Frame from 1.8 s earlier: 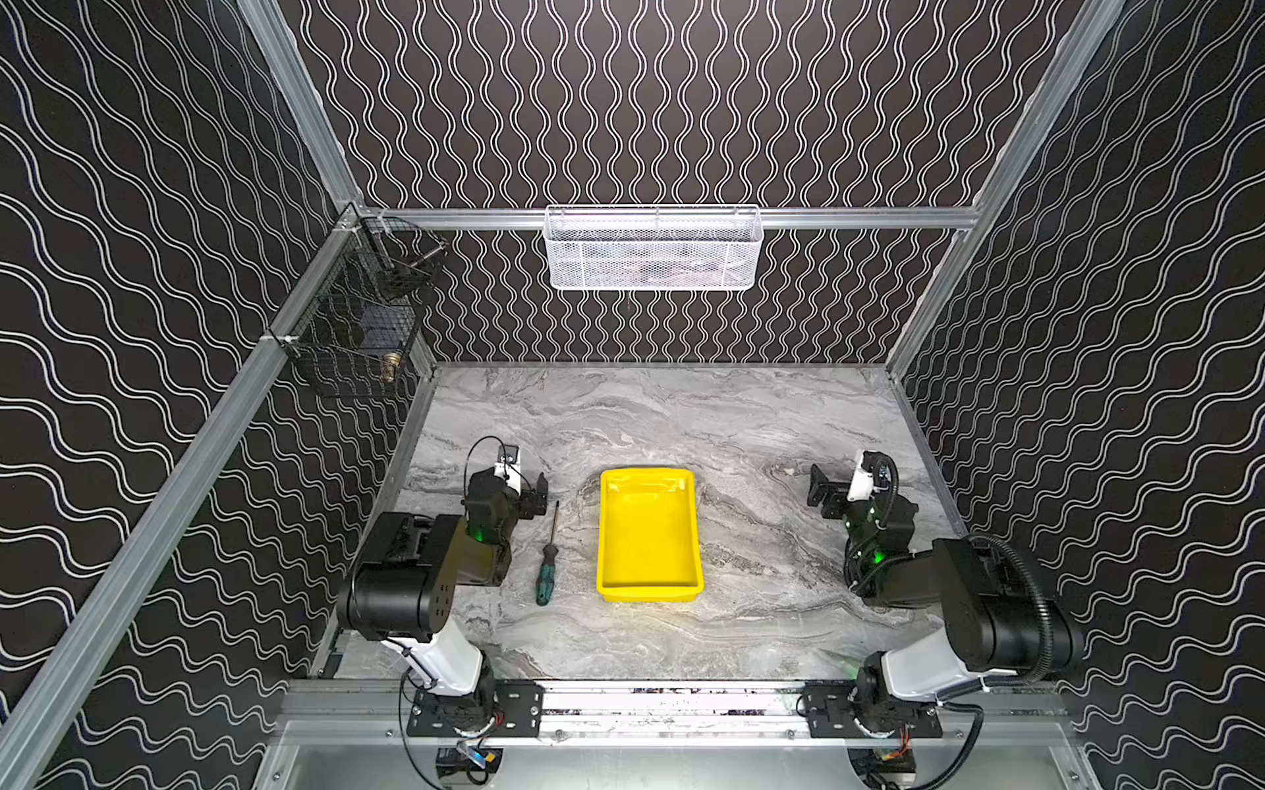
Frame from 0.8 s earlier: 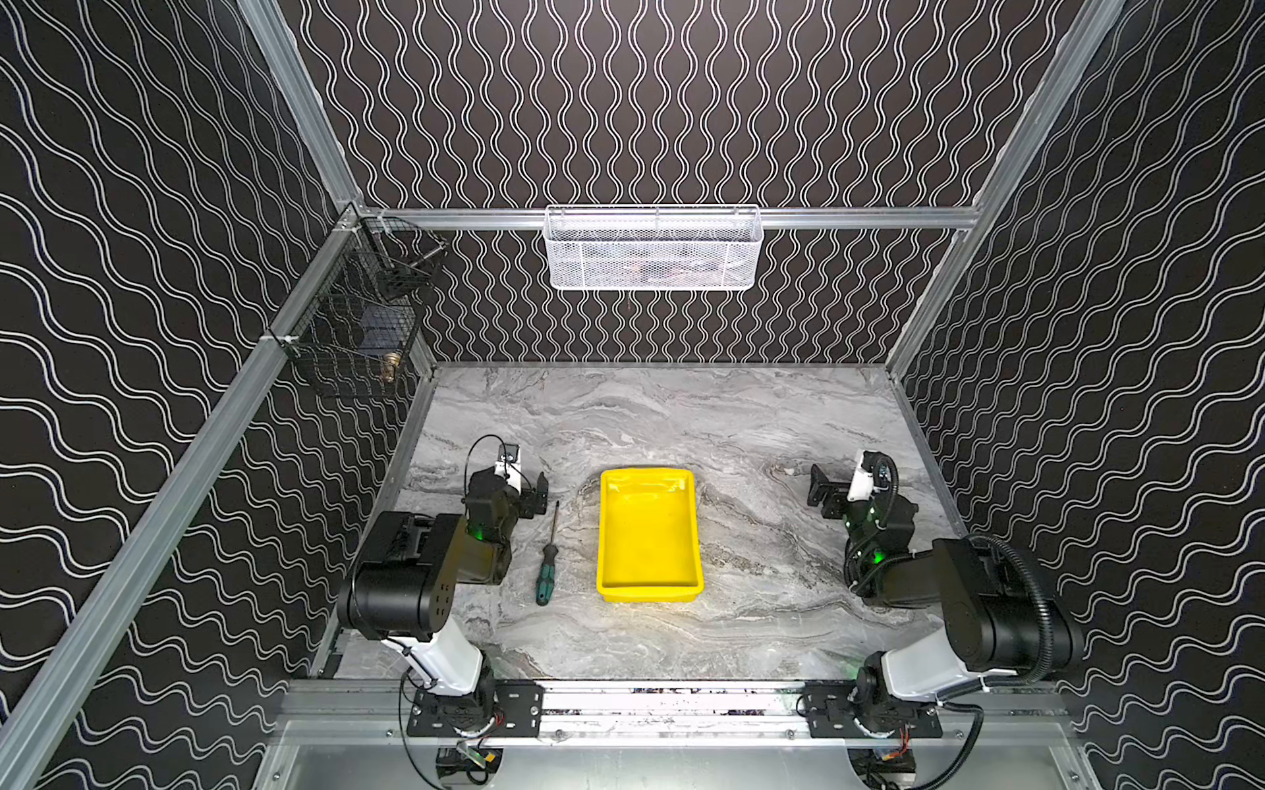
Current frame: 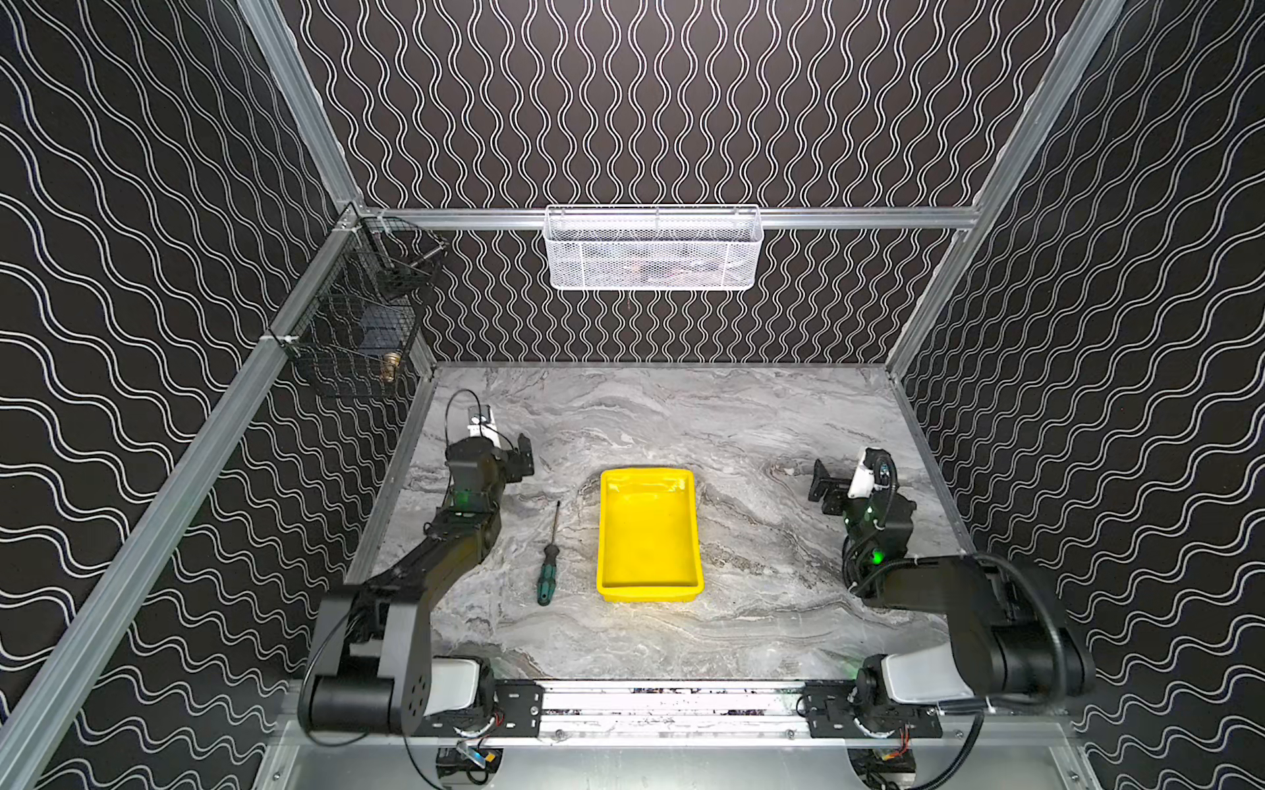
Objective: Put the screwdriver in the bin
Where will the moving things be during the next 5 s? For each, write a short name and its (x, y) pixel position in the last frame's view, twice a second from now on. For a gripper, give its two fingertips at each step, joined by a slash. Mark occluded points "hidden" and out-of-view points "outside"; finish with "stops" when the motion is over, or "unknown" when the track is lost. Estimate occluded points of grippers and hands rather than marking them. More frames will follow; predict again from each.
left gripper: (474, 436)/(524, 436) (470, 446)/(520, 442) (495, 521)/(544, 517) (510, 554)/(556, 550) (519, 565)/(564, 563) (521, 570)/(565, 566) (523, 571)/(563, 567) (526, 571)/(559, 567) (535, 566)/(555, 566) (549, 556)/(569, 556) (542, 564)/(564, 564)
right gripper: (818, 460)/(866, 460) (836, 401)/(883, 409) (815, 422)/(864, 423) (809, 426)/(858, 426) stops

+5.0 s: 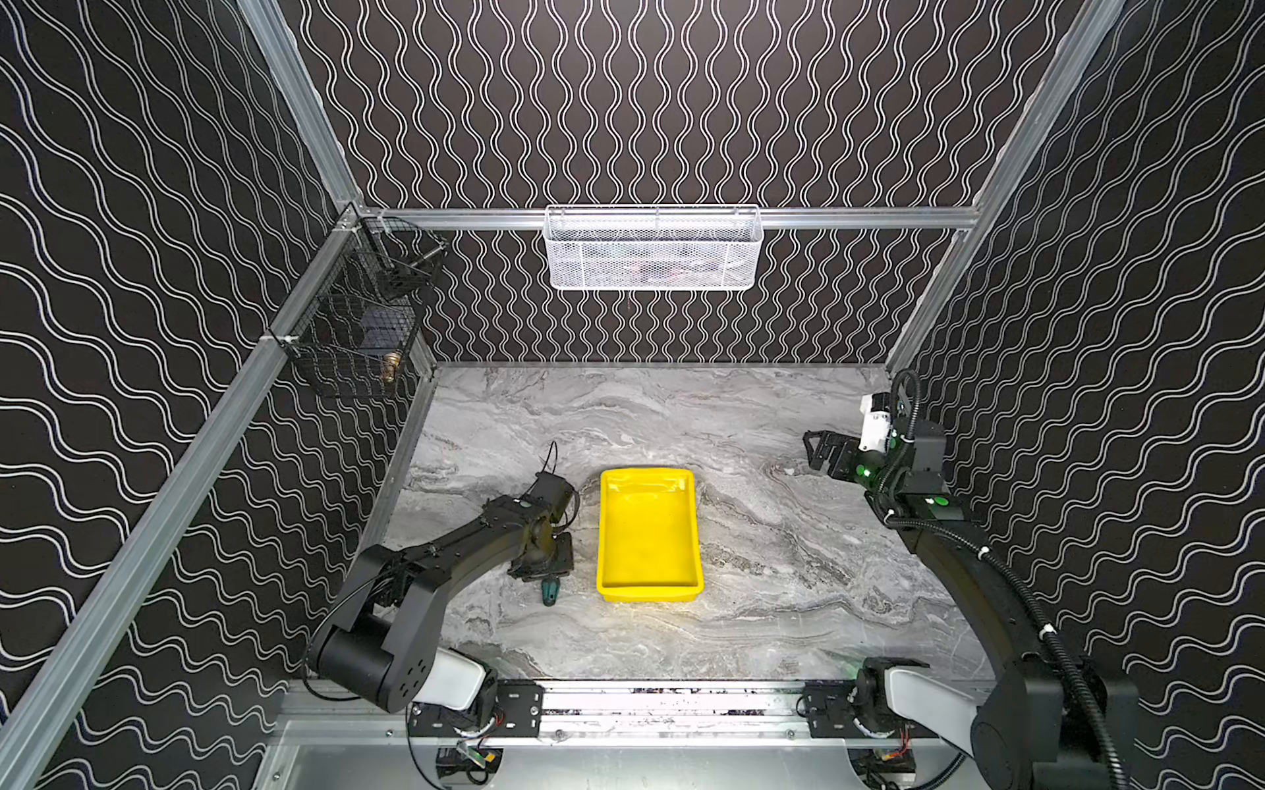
green-handled screwdriver: (553, 559) (553, 559) (556, 547) (578, 530) (625, 526) (655, 539) stops
left gripper: (542, 565)/(563, 565) (543, 565)/(561, 565) (546, 553)/(564, 553) (569, 535)/(586, 537) (615, 532)/(632, 535) (643, 546)/(660, 550) (645, 554)/(664, 559) (637, 551)/(670, 559) (634, 538)/(683, 550) (625, 520)/(673, 531) (570, 492)/(618, 497)

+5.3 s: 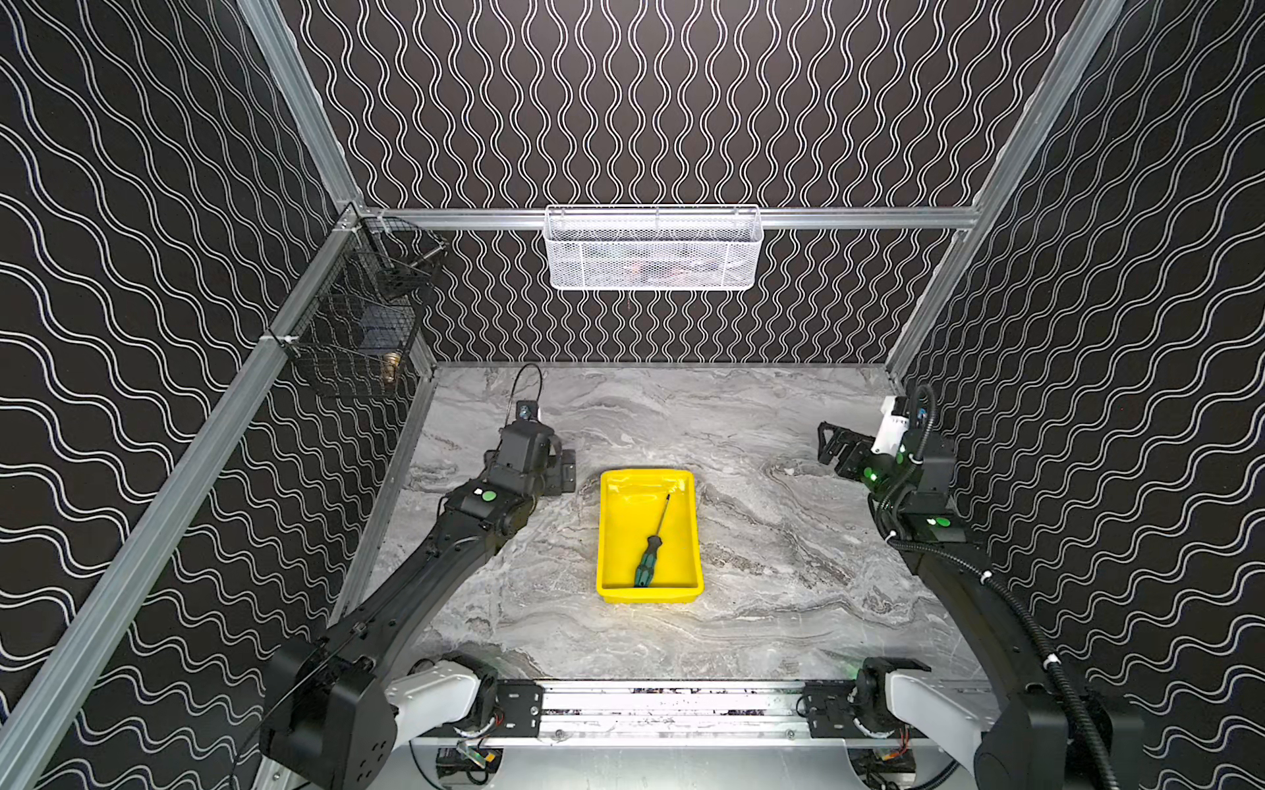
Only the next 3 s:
left gripper: (522, 470)/(571, 472) (498, 472)/(546, 473) (482, 476)/(530, 476) (488, 475)/(535, 475) stops
right gripper: (822, 425)/(870, 431) (824, 448)/(871, 453) (816, 474)/(864, 476) (817, 470)/(863, 474) stops

